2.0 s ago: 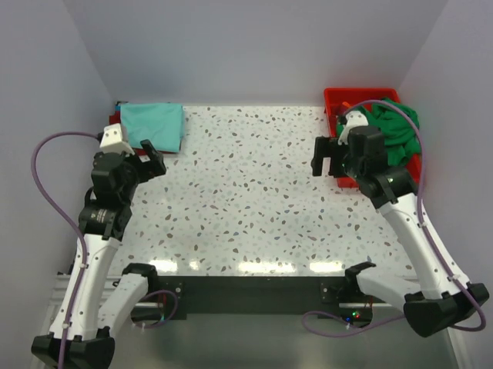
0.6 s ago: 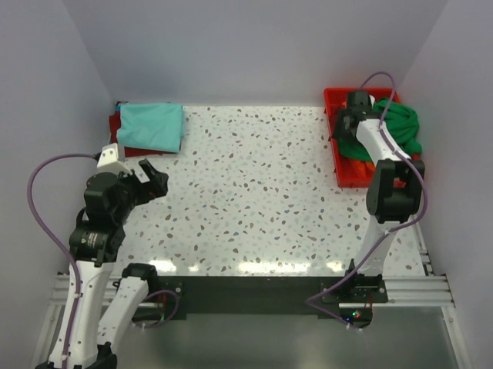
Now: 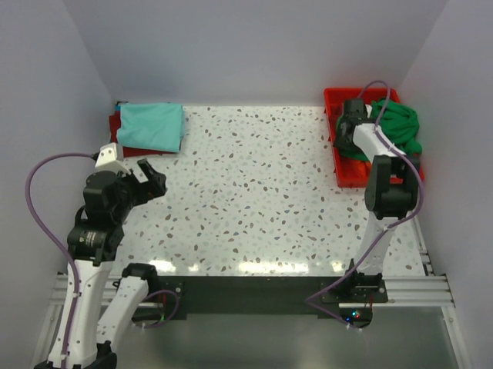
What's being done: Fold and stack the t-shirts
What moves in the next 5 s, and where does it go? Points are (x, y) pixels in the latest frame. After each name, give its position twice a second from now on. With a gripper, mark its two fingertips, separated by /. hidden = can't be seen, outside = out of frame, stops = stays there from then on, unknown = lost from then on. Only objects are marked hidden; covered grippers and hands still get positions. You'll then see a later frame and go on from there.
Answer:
green t-shirt: (383, 132) (384, 131) (394, 129) (364, 133) (279, 160) (241, 192) (240, 204) (240, 204) (240, 203) (240, 200) (223, 177)
robot's left gripper: (136, 184)/(164, 175) (135, 185)/(163, 176) (145, 180)/(172, 173) (148, 174)/(175, 168) (151, 177)/(177, 171) (139, 183)/(166, 174) (163, 209)/(184, 200) (184, 210)/(199, 201) (194, 214)/(206, 207) (201, 200)/(201, 200) (160, 126)/(160, 126)
robot's right gripper: (341, 148)/(356, 152) (350, 153)/(350, 153) (384, 114)/(384, 114) (388, 51)/(388, 51) (303, 20)/(303, 20) (286, 113)/(301, 119) (287, 179)/(305, 185) (284, 194)/(301, 199) (282, 194)/(298, 200) (288, 193)/(288, 193) (301, 161)/(301, 161)

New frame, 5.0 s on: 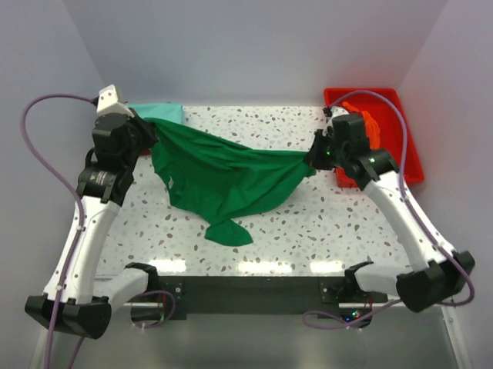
green t-shirt: (222, 175) (220, 140) (222, 152) (255, 171) (253, 171) (253, 171) (253, 168) (253, 165) stops
robot's left gripper: (152, 124)/(152, 124) (94, 64)/(94, 64) (168, 32)/(169, 32) (179, 113)/(204, 110) (178, 188)/(201, 183) (198, 203)/(220, 196) (200, 197)/(222, 190) (197, 172)/(219, 170) (181, 152)/(206, 150) (168, 209)/(188, 208) (176, 222)/(189, 220)
robot's right gripper: (306, 159)/(306, 159) (340, 150)/(340, 150) (323, 146)/(323, 146) (293, 158)/(315, 161) (261, 185)/(280, 185) (262, 205)/(282, 204) (263, 209)/(282, 208) (254, 197)/(273, 196) (250, 185)/(269, 185) (261, 189)/(282, 191) (268, 194)/(289, 195)

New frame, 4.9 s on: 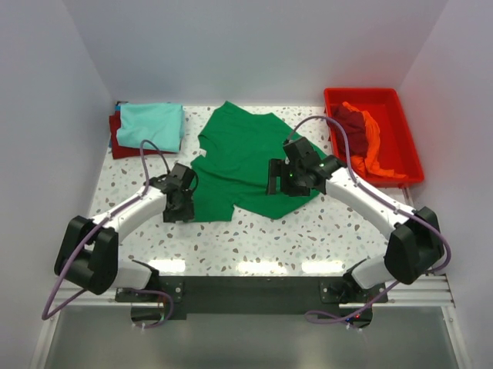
green t-shirt: (253, 164) (253, 164) (253, 164) (253, 164) (235, 161) (235, 161) (233, 160) (238, 171) (247, 199) stops
robot's left gripper: (175, 221)/(189, 220) (180, 220)/(189, 219) (181, 218)/(187, 217) (182, 213)/(182, 213) (150, 167)/(150, 167) (153, 179)/(153, 179) (143, 178)/(143, 178) (134, 173)/(134, 173) (141, 185)/(141, 185) stops
robot's right gripper: (267, 193)/(288, 194) (271, 201)/(292, 202) (272, 203)/(293, 204) (275, 204)/(297, 205) (284, 216)/(306, 217) (269, 207)/(289, 208) (274, 180)/(274, 180) (292, 138)/(313, 137) (287, 212)/(303, 212) (277, 245)/(292, 241) (280, 243)/(296, 240)

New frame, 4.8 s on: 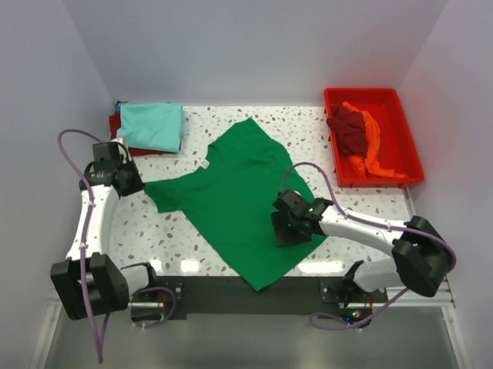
green t-shirt: (248, 203) (246, 198) (241, 183) (240, 179) (240, 179) (239, 178) (238, 174) (242, 156) (249, 122) (208, 129) (219, 178)
robot's left gripper: (143, 187)/(143, 187) (141, 187)/(141, 187) (149, 191)/(149, 191) (151, 191)/(151, 191) (152, 191)/(152, 191) (151, 190)/(151, 190) (151, 190)/(151, 190) (159, 143)/(159, 143) (137, 48)/(137, 48) (36, 1)/(36, 1) (144, 29)/(144, 29)
robot's right gripper: (277, 245)/(293, 242) (281, 225)/(298, 224) (268, 179)/(284, 177) (278, 197)/(295, 196) (286, 230)/(299, 231) (284, 232)/(293, 233) (291, 235)/(291, 235) (299, 153)/(299, 153) (316, 95)/(316, 95) (396, 69)/(396, 69) (321, 88)/(321, 88)

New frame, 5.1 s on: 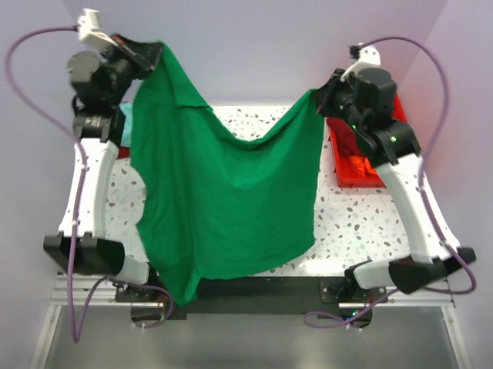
green t-shirt: (223, 187) (238, 151) (231, 108) (237, 180) (239, 209) (238, 203) (237, 200) (237, 199) (239, 191) (240, 183) (242, 175)
robot's left gripper: (159, 42)/(159, 42) (166, 36)/(166, 36) (53, 16)/(53, 16) (79, 18)/(79, 18) (190, 124)/(207, 117) (179, 141)/(199, 136) (178, 194)/(199, 188) (176, 202)/(196, 194) (180, 187)/(199, 180) (185, 169)/(203, 163) (185, 164)/(204, 159)
robot's right gripper: (316, 92)/(316, 92) (329, 86)/(329, 86) (421, 75)/(421, 75) (400, 81)/(400, 81) (303, 141)/(325, 143) (288, 150)/(311, 151) (283, 194)/(305, 197) (287, 200)/(309, 203) (289, 193)/(311, 196) (290, 180)/(312, 183) (287, 172)/(309, 174)

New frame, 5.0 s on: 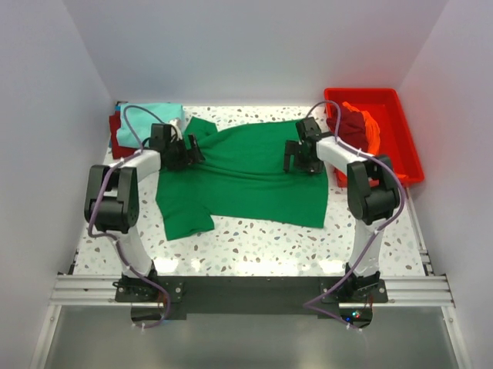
green t-shirt: (242, 175) (242, 175) (242, 175) (242, 175) (242, 175) (242, 175) (242, 176) (242, 176) (242, 177) (241, 180) (240, 187)
robot's left gripper: (184, 164)/(204, 158) (153, 165)/(178, 158) (148, 220)/(170, 204) (155, 245)/(171, 230) (162, 238)/(167, 233) (170, 230)/(170, 230) (173, 234)/(173, 234) (171, 232)/(171, 232) (169, 231)/(169, 231) (167, 228)/(167, 228) (163, 232)/(163, 232)
robot's right gripper: (287, 171)/(309, 174) (287, 160)/(310, 163) (292, 176)/(315, 180) (293, 183)/(316, 187) (293, 184)/(316, 188) (296, 191)/(320, 196) (311, 218)/(331, 222) (316, 224)/(327, 227) (321, 226)/(322, 226) (325, 231)/(325, 231) (326, 238)/(326, 238)

